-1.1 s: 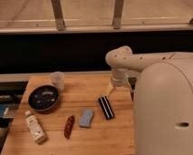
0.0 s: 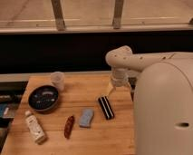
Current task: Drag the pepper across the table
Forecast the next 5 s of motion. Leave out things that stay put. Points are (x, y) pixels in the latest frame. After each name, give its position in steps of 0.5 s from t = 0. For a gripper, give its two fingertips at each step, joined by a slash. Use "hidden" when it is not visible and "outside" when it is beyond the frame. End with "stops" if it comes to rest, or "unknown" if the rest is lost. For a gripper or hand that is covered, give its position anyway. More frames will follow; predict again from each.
robot's right gripper: (109, 97)/(127, 90) (109, 97)/(127, 90) (109, 97)/(127, 90) (104, 99)/(122, 91) (87, 103)/(104, 93) (70, 109)/(88, 96) (71, 109)/(88, 97) (61, 121)/(78, 107) (53, 133)/(70, 117) (58, 134)/(75, 118) (61, 134)/(78, 119)

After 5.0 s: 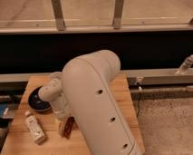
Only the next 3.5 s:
dark red pepper: (69, 127) (69, 127) (69, 127) (70, 127) (66, 123) (63, 121) (54, 120) (47, 120)
robot's right gripper: (61, 134)/(78, 119) (61, 134)/(75, 122) (66, 129)/(69, 126) (67, 125)/(68, 124) (63, 121)/(64, 120) (61, 118)/(62, 117) (50, 120)/(51, 119) (42, 119)/(43, 118)

